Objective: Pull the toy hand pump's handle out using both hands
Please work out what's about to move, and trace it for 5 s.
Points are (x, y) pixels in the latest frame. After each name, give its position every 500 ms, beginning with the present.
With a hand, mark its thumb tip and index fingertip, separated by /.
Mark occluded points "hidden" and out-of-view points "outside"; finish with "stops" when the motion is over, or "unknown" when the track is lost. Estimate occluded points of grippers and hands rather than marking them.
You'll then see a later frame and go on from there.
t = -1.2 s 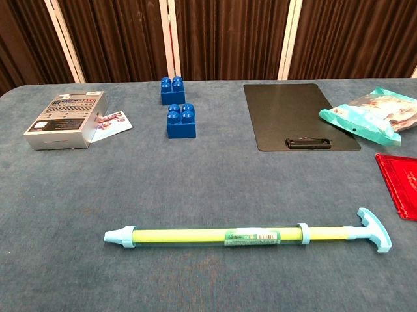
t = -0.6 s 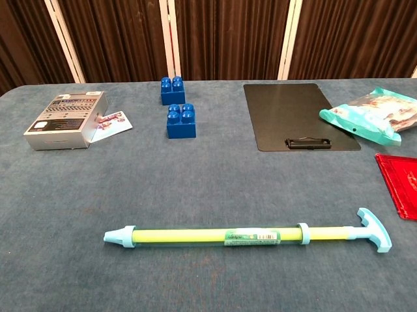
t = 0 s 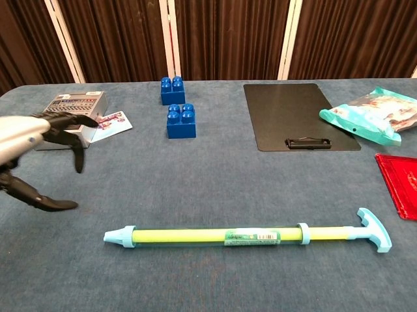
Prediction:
blue and yellow toy hand pump: (251, 235) (251, 235) (259, 234) (259, 237) (238, 207) (234, 195) (238, 195) (248, 197) (259, 197) (267, 194) (278, 188)
left robot hand: (77, 205)/(79, 172) (126, 235)/(130, 200) (156, 248)/(158, 216) (162, 253)/(157, 226) (164, 237)/(149, 214) (164, 221)/(148, 201) (163, 222)/(148, 203) (168, 226)/(154, 206) (177, 225)/(163, 206) (182, 218)/(168, 199) (184, 207)/(171, 188)
right robot hand: outside outside outside outside outside outside outside (383, 202)/(368, 163) (369, 205)/(352, 162) (364, 210)/(350, 177) (370, 192)/(367, 177)

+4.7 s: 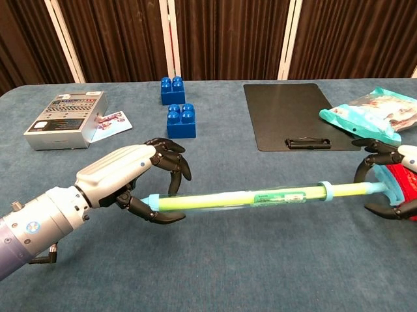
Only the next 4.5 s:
blue and yellow toy hand pump: (274, 197) (280, 182) (275, 154) (272, 137) (270, 123) (268, 118) (269, 114) (275, 125) (289, 176) (291, 186)
left robot hand: (184, 215)/(171, 196) (184, 201)/(171, 182) (162, 171)/(148, 155) (134, 153)/(119, 136) (111, 141)/(96, 125) (100, 141)/(84, 124) (94, 142)/(79, 125) (90, 143)/(81, 124) (73, 147)/(82, 114) (48, 145)/(61, 94)
right robot hand: (365, 205)/(356, 185) (373, 183)/(374, 171) (401, 155)/(403, 142) outside outside outside outside outside outside outside

